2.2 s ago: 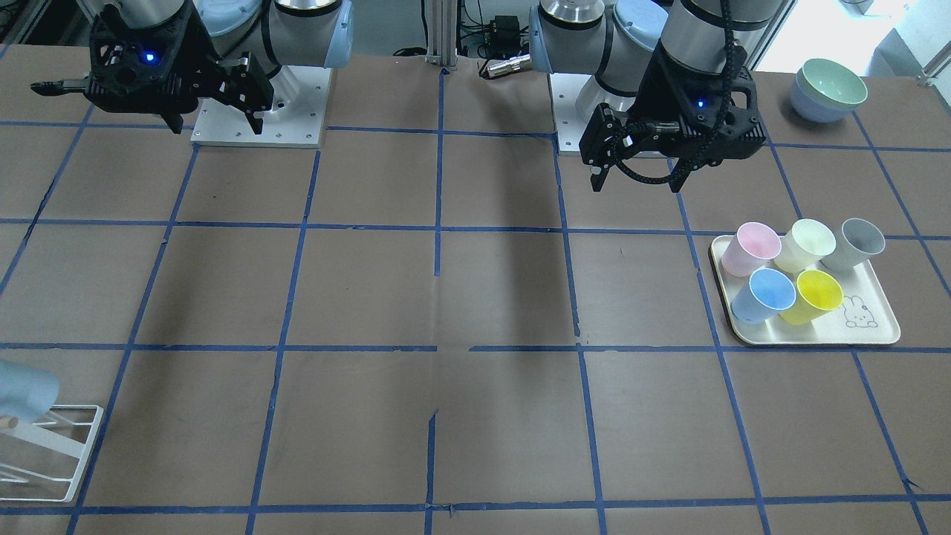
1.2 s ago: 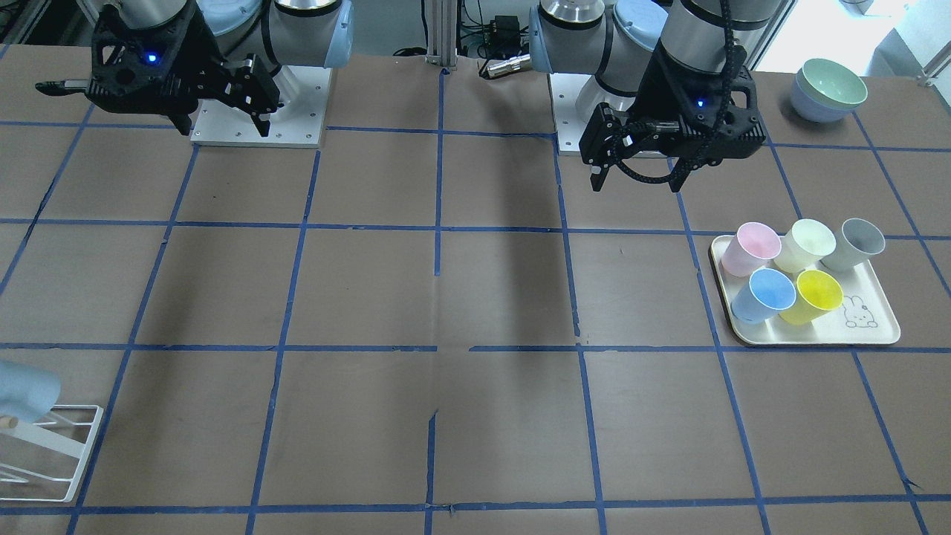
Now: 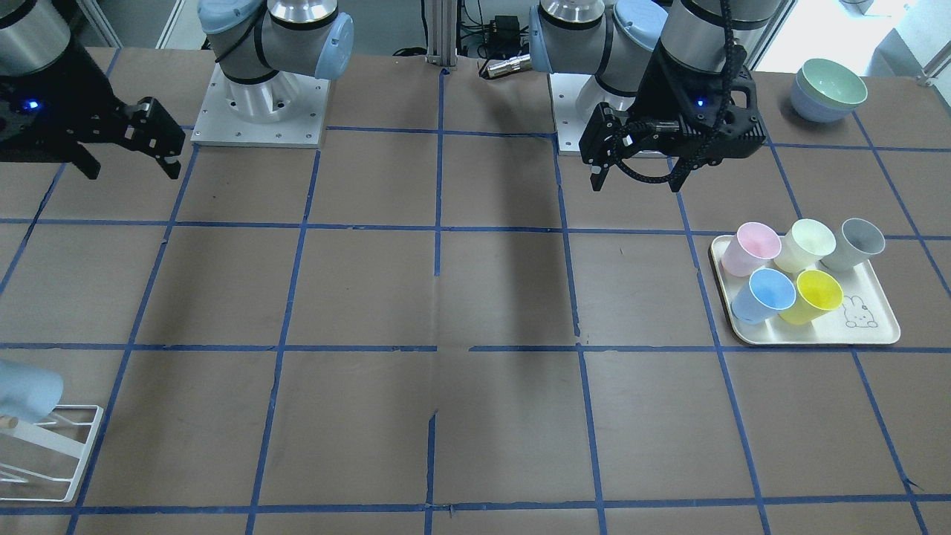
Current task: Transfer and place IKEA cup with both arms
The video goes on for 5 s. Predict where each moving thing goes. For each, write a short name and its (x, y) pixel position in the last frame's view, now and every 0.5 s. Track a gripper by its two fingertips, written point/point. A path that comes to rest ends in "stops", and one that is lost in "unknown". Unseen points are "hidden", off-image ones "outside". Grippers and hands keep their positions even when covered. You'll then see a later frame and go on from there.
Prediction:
robot's right gripper: (173, 169)/(99, 168) (79, 223)/outside (26, 278)/outside (18, 322)/outside (19, 350)/outside (31, 356)/outside (36, 359)/outside (38, 358)/outside (42, 358)/outside (34, 362)/outside (20, 359)/outside

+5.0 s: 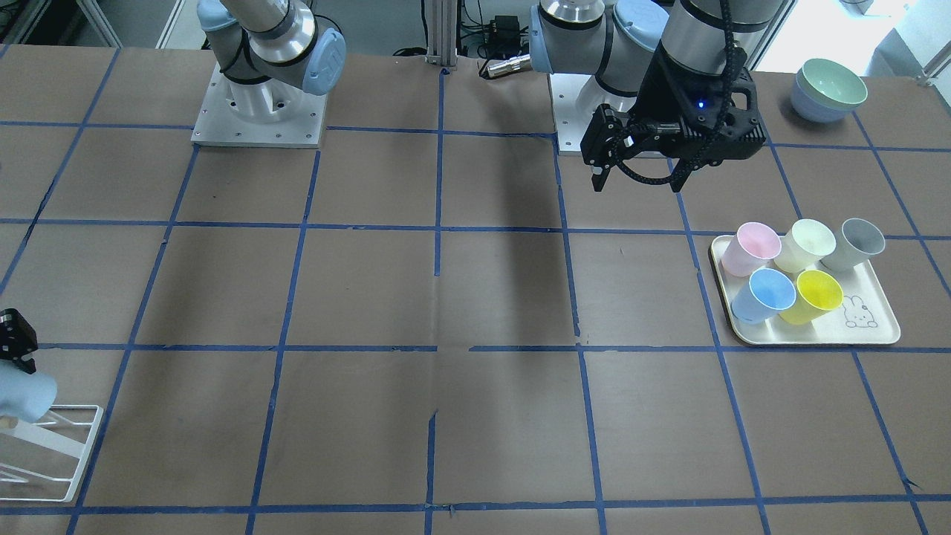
light blue plastic cup: (12, 388) (2, 372) (57, 340) (118, 306) (195, 271) (359, 231) (423, 188) (448, 181) (455, 191) (473, 180) (477, 178)
robot's left gripper: (670, 188)/(600, 187) (670, 188)/(599, 187) (682, 188)/(613, 189) (740, 188)/(674, 186) (755, 210)/(705, 191) (685, 234)/(654, 200) (621, 244)/(607, 205) (573, 234)/(568, 182) (561, 214)/(558, 146) (523, 188)/(517, 113) (510, 178)/(504, 119)
robot's right gripper: (21, 360)/outside (5, 341)/outside outside (31, 276)/outside (209, 242)/(159, 273) (370, 194)/(332, 232) (436, 141)/(414, 187) (449, 142)/(440, 183) (450, 157)/(444, 193) (470, 146)/(462, 180) (476, 142)/(467, 177)

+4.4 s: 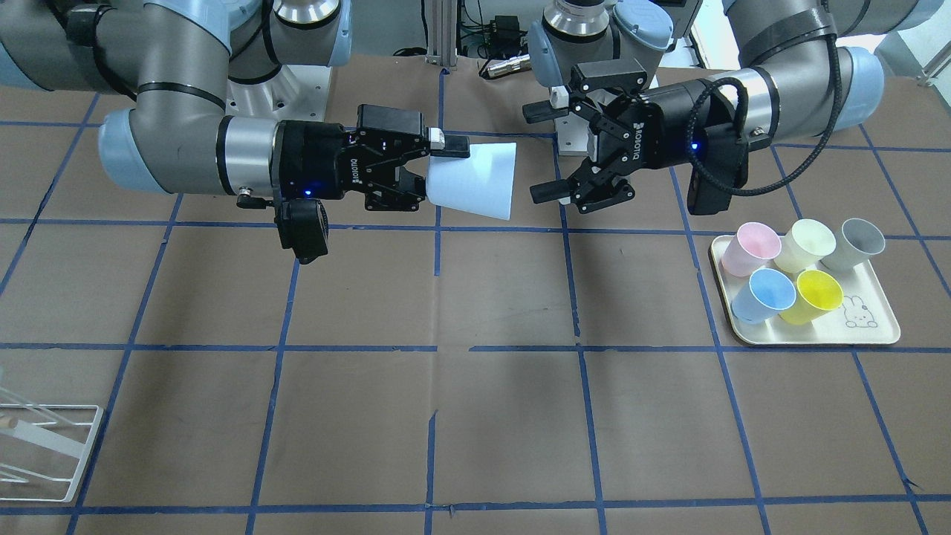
light blue plastic cup: (473, 180) (476, 178) (479, 177) (508, 193) (543, 213) (579, 233) (692, 265) (828, 301) (893, 314) (903, 311) (882, 305)
robot's left gripper: (531, 193)/(526, 119) (514, 182)/(506, 112) (501, 160)/(500, 146) (504, 156)/(504, 152) (510, 153)/(509, 150) (565, 197)/(563, 194) (688, 255)/(686, 254) (813, 292)/(810, 291) (904, 311)/(902, 311) (893, 303)/(891, 303) (868, 299)/(866, 299)
robot's right gripper: (466, 148)/(458, 183) (476, 142)/(467, 177) (476, 142)/(468, 177) (474, 142)/(465, 179) (445, 154)/(438, 195) (370, 197)/(362, 229) (338, 200)/(304, 213) (283, 169)/(227, 167) (243, 136)/(177, 123) (264, 141)/(196, 129) (272, 141)/(204, 130)

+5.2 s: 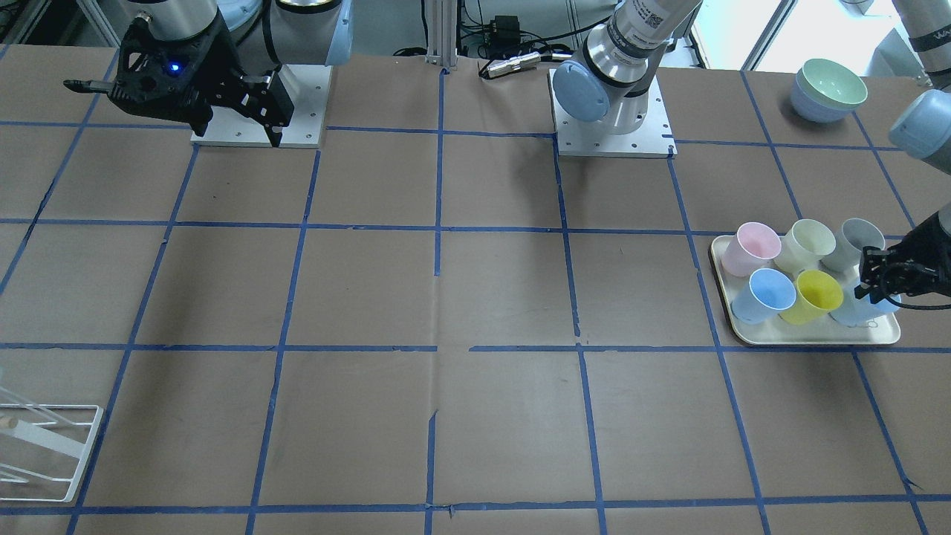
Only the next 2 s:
robot's left gripper: (866, 299)/(859, 297) (901, 300)/(857, 287) (927, 288)/(867, 271) (850, 241)/(790, 231) (730, 207)/(664, 202)

